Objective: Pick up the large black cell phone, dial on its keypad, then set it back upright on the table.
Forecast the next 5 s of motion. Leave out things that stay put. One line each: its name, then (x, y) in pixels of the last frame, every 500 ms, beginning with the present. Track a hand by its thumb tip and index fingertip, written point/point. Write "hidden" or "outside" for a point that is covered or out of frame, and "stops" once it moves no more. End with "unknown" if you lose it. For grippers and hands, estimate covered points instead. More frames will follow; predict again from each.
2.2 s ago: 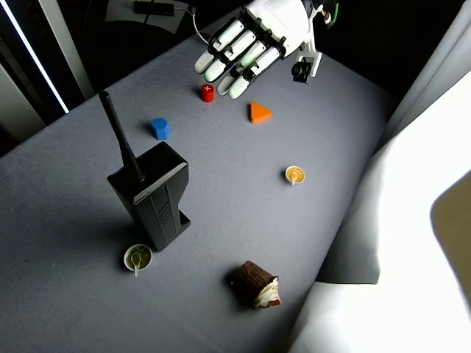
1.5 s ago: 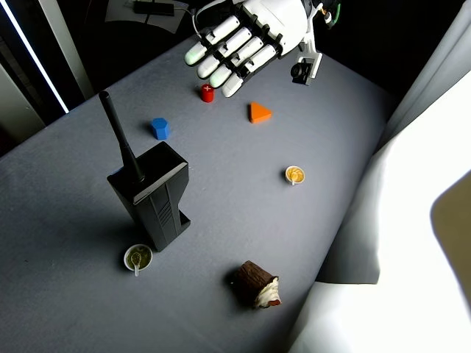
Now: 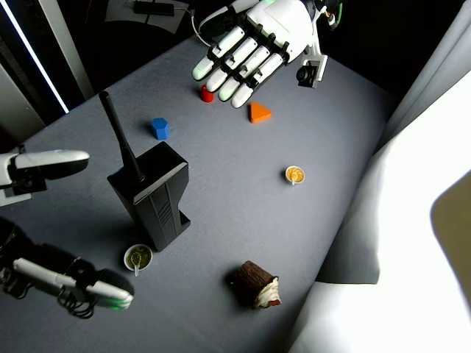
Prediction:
large black cell phone: (151, 191) (151, 191) (151, 191) (151, 191) (151, 191) (151, 191) (151, 191) (151, 191) (147, 186) (138, 157) (130, 146)
left robot hand: (88, 157)/(132, 293) (99, 147)/(147, 276) (109, 137)/(163, 258) (119, 137)/(172, 256) (127, 144)/(178, 262) (132, 149)/(183, 264) (139, 154)/(190, 238) (145, 156)/(192, 206) (141, 150)/(183, 183) (116, 121)/(176, 145) (105, 112)/(169, 132)
right robot hand: (201, 32)/(195, 77) (201, 33)/(194, 77) (201, 33)/(194, 77) (201, 34)/(193, 77) (201, 33)/(193, 76) (200, 32)/(192, 75) (199, 32)/(192, 75) (199, 31)/(191, 75) (198, 33)/(188, 74) (197, 43)/(177, 69) (200, 41)/(180, 79)

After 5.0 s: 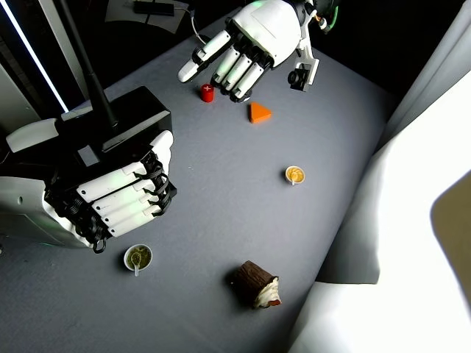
large black cell phone: (130, 146) (129, 142) (129, 140) (129, 138) (131, 134) (131, 128) (131, 125) (130, 122) (130, 133) (130, 153) (130, 173)
left robot hand: (105, 112)/(169, 132) (105, 106)/(169, 126) (104, 104)/(169, 122) (103, 101)/(170, 119) (105, 97)/(172, 115) (103, 92)/(170, 109) (102, 89)/(169, 104) (101, 86)/(169, 100) (99, 96)/(167, 111) (98, 115)/(166, 133) (96, 134)/(164, 155)
right robot hand: (200, 41)/(180, 79) (205, 64)/(175, 99) (199, 81)/(172, 115) (195, 94)/(171, 135) (204, 103)/(171, 169) (210, 101)/(174, 164) (204, 99)/(170, 163) (199, 96)/(166, 161) (191, 89)/(165, 152) (181, 79)/(165, 139) (171, 68)/(166, 125)

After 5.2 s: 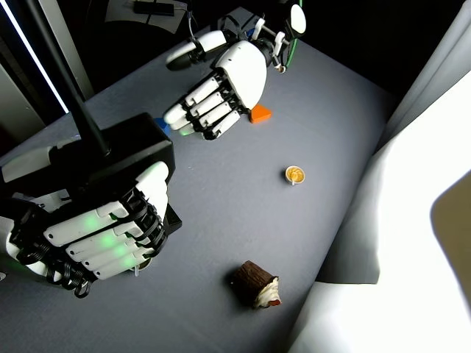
large black cell phone: (130, 181) (141, 180) (149, 183) (150, 186) (151, 188) (147, 192) (143, 194) (139, 190) stops
left robot hand: (96, 141)/(163, 163) (111, 143)/(175, 165) (123, 147)/(183, 169) (125, 151)/(183, 174) (126, 153)/(184, 174) (122, 158)/(180, 180) (118, 161)/(175, 182) (118, 157)/(172, 176) (117, 158)/(172, 178) stops
right robot hand: (167, 64)/(166, 120) (196, 60)/(210, 136) (208, 72)/(226, 153) (219, 72)/(232, 153) (232, 70)/(245, 147) (239, 60)/(253, 140) (239, 59)/(253, 139) (241, 60)/(255, 140) stops

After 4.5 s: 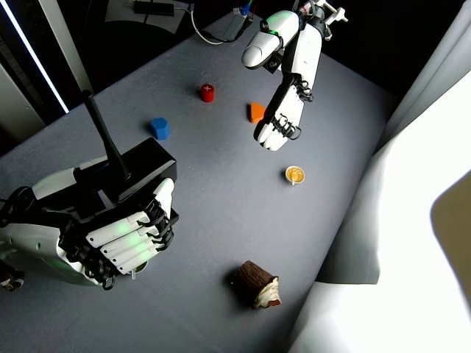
left robot hand: (116, 159)/(170, 179) (115, 157)/(169, 177) (113, 158)/(167, 177) (111, 158)/(165, 178) (110, 159)/(163, 178) (107, 159)/(171, 188) (103, 156)/(177, 201) (96, 146)/(179, 219) (83, 134)/(178, 229) (59, 121)/(174, 228) (36, 108)/(170, 227)

